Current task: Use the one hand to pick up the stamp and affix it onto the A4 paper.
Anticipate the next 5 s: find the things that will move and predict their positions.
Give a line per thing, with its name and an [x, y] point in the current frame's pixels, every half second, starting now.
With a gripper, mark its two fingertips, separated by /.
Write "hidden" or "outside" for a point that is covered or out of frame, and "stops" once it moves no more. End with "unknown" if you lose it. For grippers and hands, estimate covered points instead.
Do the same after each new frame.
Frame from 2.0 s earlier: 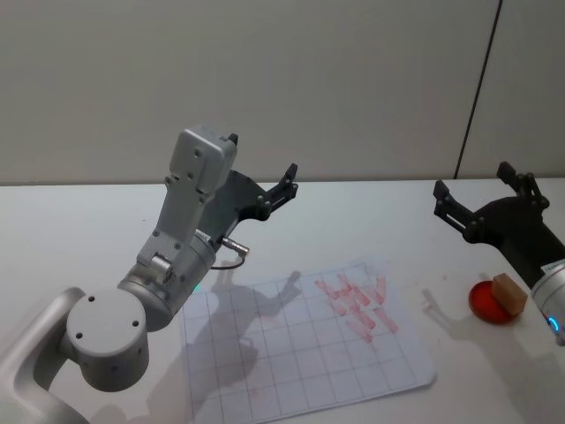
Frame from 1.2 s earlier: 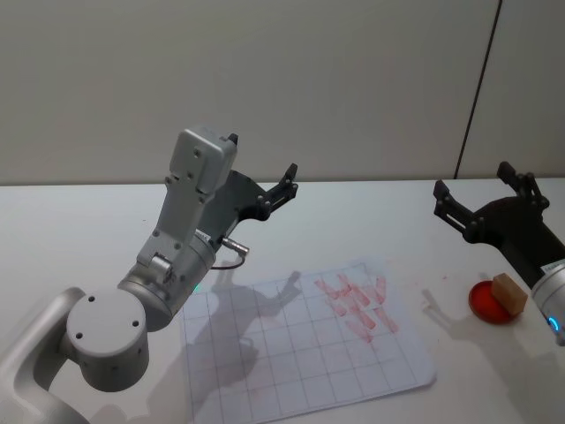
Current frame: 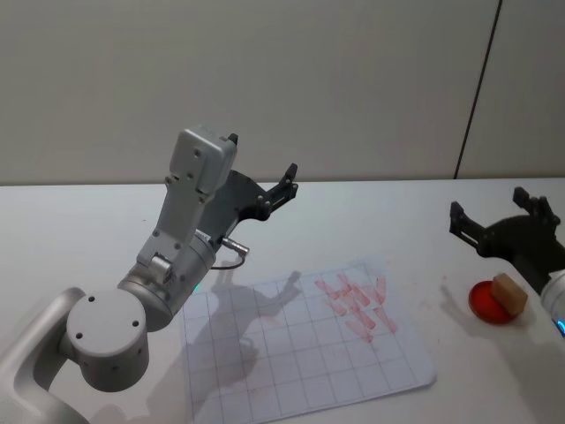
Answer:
wooden stamp: [508, 295] [508, 295] [508, 295] [508, 295] [508, 294] [506, 294] [505, 288] [504, 283] [501, 242] [465, 239] [419, 266]
robot's right gripper: [454, 211]/[513, 196] [470, 248]/[527, 233] [473, 274]/[528, 259] [485, 286]/[519, 276] [498, 289]/[510, 286] [495, 294]/[507, 290] [493, 300]/[505, 297] [494, 287]/[506, 284] [492, 232]/[505, 228] [455, 233]/[467, 227] [398, 266]/[408, 258]

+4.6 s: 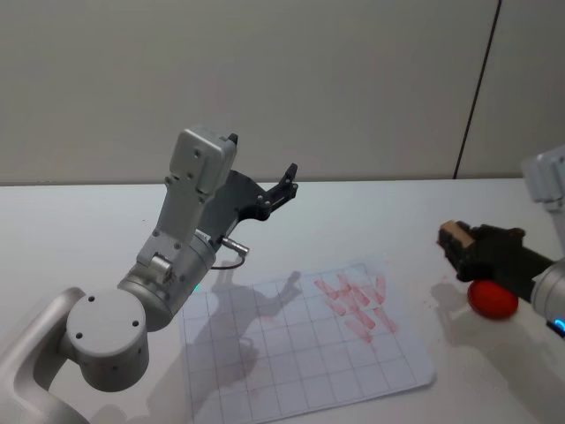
wooden stamp: [456, 241] [409, 272] [363, 304] [345, 327] [342, 333] [341, 330] [341, 305] [340, 280] [358, 239] [407, 229] [466, 246]
gridded A4 paper: [298, 340] [298, 340] [298, 340] [298, 340] [298, 340] [298, 338] [299, 330] [300, 322] stops
robot's right gripper: [444, 238]/[456, 232] [389, 272]/[399, 264] [346, 305]/[354, 296] [330, 328]/[338, 317] [330, 338]/[336, 327] [331, 340]/[338, 330] [333, 323]/[341, 315] [326, 278]/[334, 269] [335, 230]/[345, 221] [389, 225]/[399, 217] [455, 241]/[466, 234]

